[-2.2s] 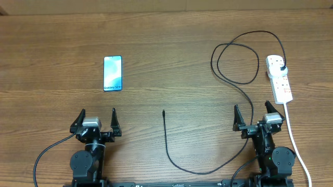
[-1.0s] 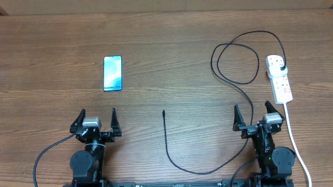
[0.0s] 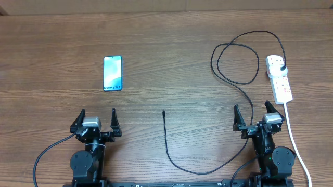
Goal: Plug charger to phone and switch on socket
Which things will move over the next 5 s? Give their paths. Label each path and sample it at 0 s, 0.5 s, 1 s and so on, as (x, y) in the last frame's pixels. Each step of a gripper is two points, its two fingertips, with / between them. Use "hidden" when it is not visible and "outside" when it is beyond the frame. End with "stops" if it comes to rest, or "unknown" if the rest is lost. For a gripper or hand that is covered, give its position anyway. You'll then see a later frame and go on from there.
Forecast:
robot's left gripper: (85, 111)/(114, 110) (85, 111)/(114, 110) (85, 111)/(114, 110) (86, 111)/(114, 110) (83, 111)/(112, 110) (83, 109)/(112, 107) (82, 91)/(111, 89) (83, 77)/(112, 74) (90, 82)/(117, 79) (96, 81)/(114, 79) (93, 71)/(119, 67)

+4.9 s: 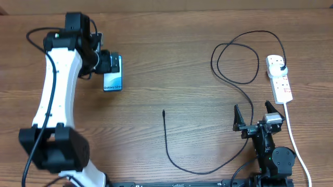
robot's left gripper: (93, 73)/(119, 69) (97, 72)/(122, 68) (101, 76)/(125, 73) (100, 75)/(124, 72) (99, 72)/(123, 69) (101, 75)/(124, 72) stops

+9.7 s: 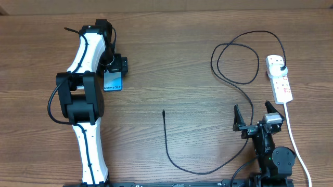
blue-screen Galaxy smartphone: (113, 74) (113, 74) (113, 74) (113, 74) (113, 74) (114, 73) (114, 73) (114, 74) (113, 73) (113, 70) (114, 65)
robot's left gripper: (103, 77)/(125, 74) (103, 77)/(125, 74) (103, 77)/(125, 75) (103, 77)/(125, 75) (104, 77)/(125, 75) (106, 77)/(124, 75) (107, 77)/(123, 75) (107, 77)/(123, 75) (106, 77)/(123, 76) (106, 73)/(122, 72) (107, 69)/(123, 67)

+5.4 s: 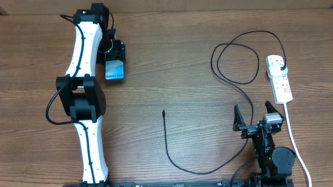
blue-screen Galaxy smartphone: (114, 61) (129, 50) (143, 39) (152, 32) stops
robot's left gripper: (108, 64)/(125, 62) (124, 59)/(139, 54) (147, 42)/(154, 32) (152, 40)/(155, 22) (154, 37)/(154, 16) stops

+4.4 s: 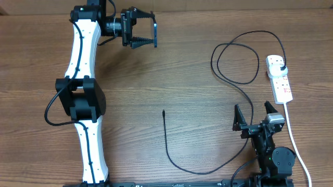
blue-screen Galaxy smartphone: (155, 31) (154, 32) (154, 33) (158, 36) (166, 41) (170, 43) (176, 46) (183, 48) (191, 50) (199, 52) (203, 54)
robot's left gripper: (154, 38)/(154, 17) (154, 38)/(154, 17) (153, 40)/(154, 20) (159, 44)/(163, 25) (165, 47)/(171, 29) (166, 50)/(173, 33) (172, 51)/(180, 33) (180, 53)/(189, 36) (188, 56)/(198, 39) (195, 59)/(206, 42) (200, 61)/(211, 45)
robot's right gripper: (238, 106)/(266, 103) (241, 105)/(269, 103) (238, 90)/(266, 87) (223, 73)/(245, 69) (213, 71)/(230, 66) (211, 64)/(226, 64) (200, 61)/(217, 66) (191, 57)/(208, 62) (190, 55)/(208, 61) (193, 56)/(207, 61) (197, 57)/(204, 60)

